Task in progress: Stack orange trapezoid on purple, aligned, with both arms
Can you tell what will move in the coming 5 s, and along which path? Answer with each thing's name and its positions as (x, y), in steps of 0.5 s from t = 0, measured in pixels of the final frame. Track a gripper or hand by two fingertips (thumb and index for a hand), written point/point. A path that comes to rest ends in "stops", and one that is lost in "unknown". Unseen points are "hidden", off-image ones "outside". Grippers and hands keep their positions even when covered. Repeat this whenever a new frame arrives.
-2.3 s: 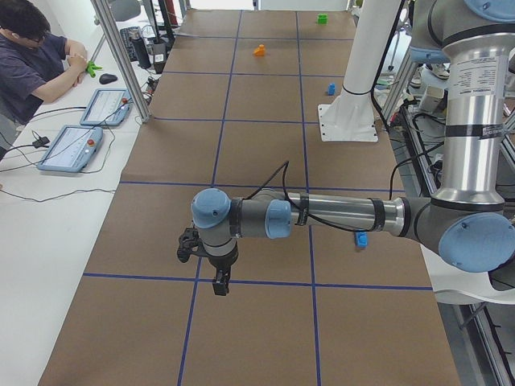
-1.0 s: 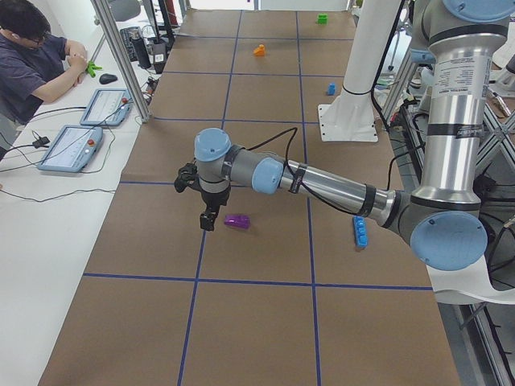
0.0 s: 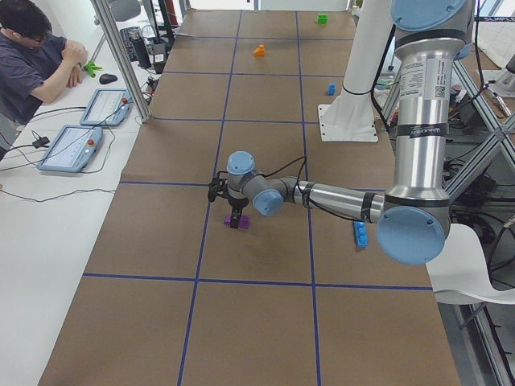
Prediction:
purple trapezoid block: (237, 221) (236, 213) (235, 205) (235, 191) (233, 160) (232, 128) (232, 115) (234, 115) stops
human hand on the left: (80, 51)/(85, 59) (69, 50)/(74, 57) (58, 49)/(64, 56) (50, 49)/(56, 55) (49, 49)/(56, 55) (49, 49)/(55, 55) (48, 49)/(55, 55) (48, 49)/(55, 55) (48, 49)/(55, 55) (48, 49)/(55, 55) (55, 49)/(62, 56)
robot's left gripper: (236, 228)/(241, 209) (240, 232)/(244, 215) (241, 223)/(243, 216) (237, 192)/(239, 185) (234, 147)/(237, 142) (233, 120)/(236, 116) (235, 120)/(238, 116) (238, 119)/(241, 115) (239, 119)/(242, 115) (235, 120)/(242, 110) (225, 111)/(232, 100)

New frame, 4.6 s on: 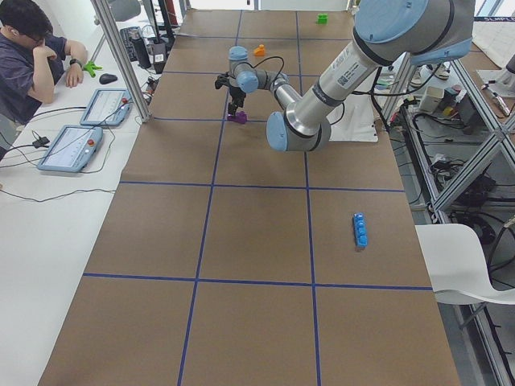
orange trapezoid block: (259, 51) (259, 51) (259, 51) (259, 51) (259, 51) (259, 51) (259, 51) (258, 51) (255, 57) (249, 72) (243, 87)
human hand on the left: (48, 49)/(55, 55) (58, 49)/(64, 57) (67, 50)/(73, 58) (77, 55)/(82, 61) (87, 59)/(92, 65) (97, 64)/(103, 70) stops
robot's left gripper: (233, 118)/(241, 108) (224, 108)/(231, 97) (224, 103)/(231, 92) (226, 110)/(232, 98) (226, 114)/(233, 102) (226, 115)/(233, 103) (227, 117)/(234, 105) (227, 118)/(234, 105) (223, 123)/(230, 111) (205, 156)/(215, 142) (191, 193)/(205, 177)
robot's right gripper: (249, 7)/(248, 1) (249, 11)/(249, 5) (256, 27)/(256, 21) (260, 42)/(260, 36) (262, 52)/(261, 45) (260, 55)/(260, 48) (261, 55)/(260, 49) (262, 56)/(261, 53) (252, 57)/(252, 55) (239, 74)/(241, 71) (243, 93)/(246, 90)

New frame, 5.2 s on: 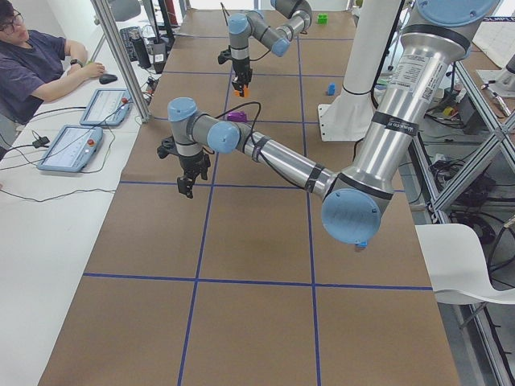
orange trapezoid block: (241, 92) (241, 99) (241, 105) (240, 106) (239, 107) stops
robot's right gripper: (242, 99)/(246, 96) (242, 108)/(246, 105) (241, 112)/(245, 108) (241, 112)/(244, 109) (240, 114)/(243, 110) (240, 115)/(243, 111) (240, 115)/(243, 112) (240, 116)/(243, 113) (239, 119)/(242, 116) (237, 120)/(243, 113) (236, 103)/(244, 94)

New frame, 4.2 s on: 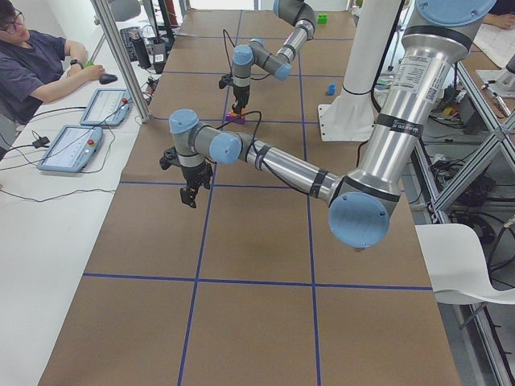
robot's left gripper: (194, 207)/(207, 190) (194, 207)/(207, 189) (191, 215)/(205, 197) (187, 243)/(203, 222) (196, 267)/(210, 242) (212, 288)/(224, 261) (214, 297)/(225, 269) (215, 293)/(225, 265) stops
robot's right gripper: (239, 120)/(242, 116) (236, 117)/(243, 108) (237, 86)/(244, 77) (233, 45)/(235, 36) (236, 17)/(236, 9) (246, 14)/(246, 6) (255, 12)/(255, 6) stops

